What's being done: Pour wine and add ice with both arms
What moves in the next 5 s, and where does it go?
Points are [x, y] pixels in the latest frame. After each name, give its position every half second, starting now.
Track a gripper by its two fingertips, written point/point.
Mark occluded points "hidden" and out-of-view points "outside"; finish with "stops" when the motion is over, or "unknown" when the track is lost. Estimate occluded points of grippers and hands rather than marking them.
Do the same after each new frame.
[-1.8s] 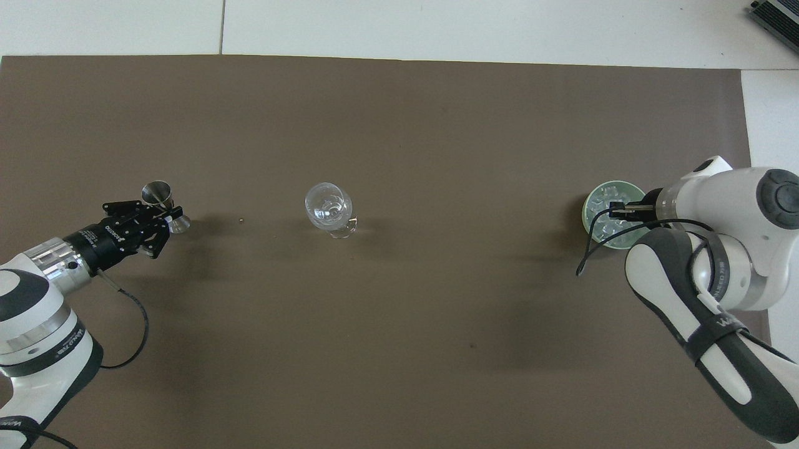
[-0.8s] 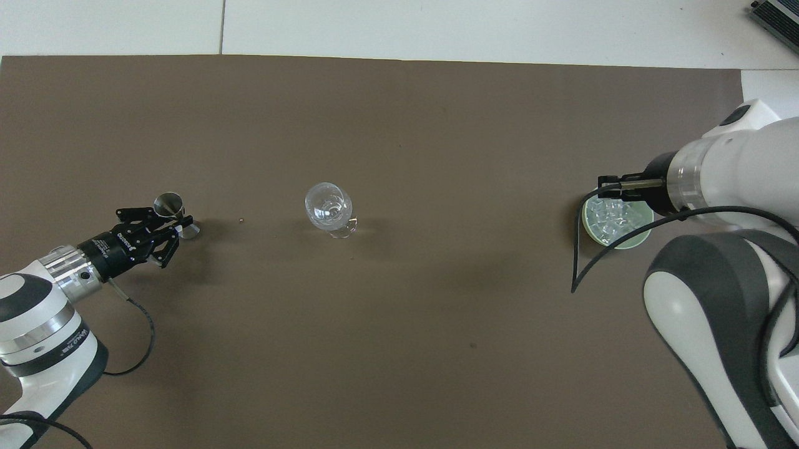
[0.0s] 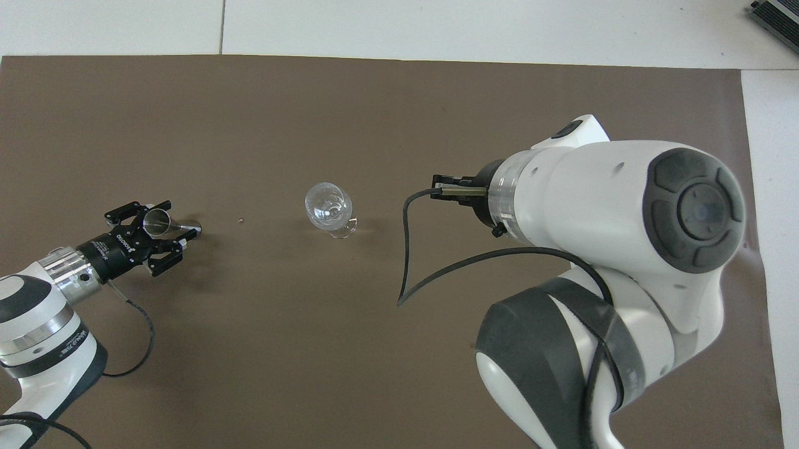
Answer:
robot's left gripper: [168, 204]/[192, 229] [155, 203]/[180, 239] [135, 192]/[156, 234] [107, 166]/[127, 214] [65, 136]/[80, 192] [46, 130]/[39, 190] [74, 159]/[28, 196] [92, 199]/[24, 211] [87, 217]/[13, 223] [91, 213]/[19, 218] [93, 217]/[22, 221]
robot's right gripper: [462, 190]/[447, 188] [371, 199]/[356, 195] [339, 192]/[324, 187] [324, 198]/[310, 194] [332, 209]/[318, 205] [332, 209]/[319, 205] [352, 209]/[306, 196] [365, 199]/[311, 183] [433, 212]/[374, 191] [539, 214]/[477, 194] [606, 204]/[541, 190]

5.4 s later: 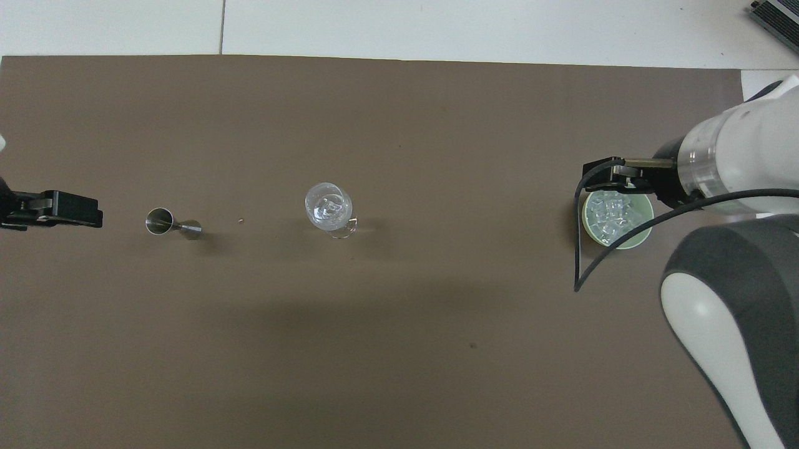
robot's right gripper: [661, 189]/[594, 182] [698, 198]/[627, 193] [722, 208]/[652, 204] [719, 211]/[650, 209] stops

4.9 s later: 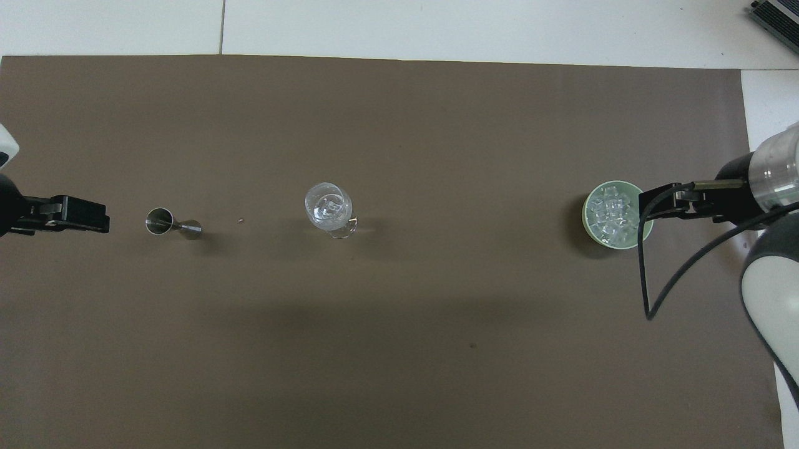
robot's right gripper: [714, 213]/[645, 212] [714, 213]/[645, 212] [714, 213]/[645, 212] [713, 213]/[645, 212] [713, 214]/[644, 213] [713, 213]/[644, 212] [715, 203]/[646, 201] [727, 200]/[657, 198] stops

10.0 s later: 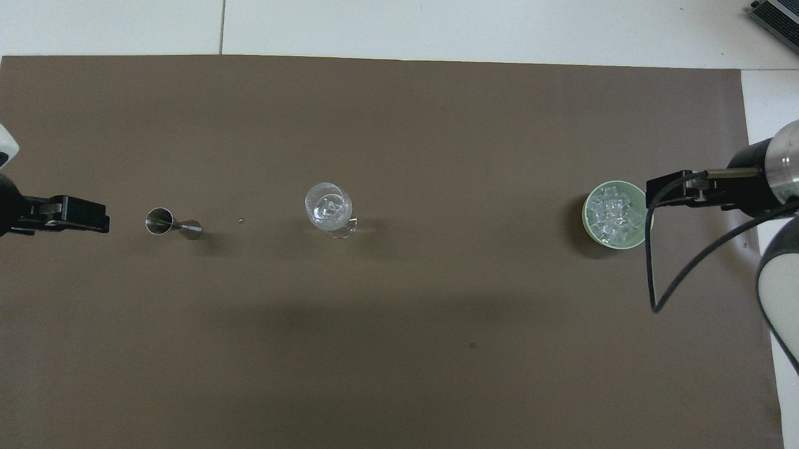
robot's left gripper: [102, 224]/[32, 227] [102, 224]/[32, 227] [102, 224]/[32, 227] [102, 224]/[32, 227] [100, 224]/[30, 227] [90, 217]/[19, 221] [95, 218]/[25, 222] [90, 218]/[18, 222] [85, 219]/[13, 224] stops

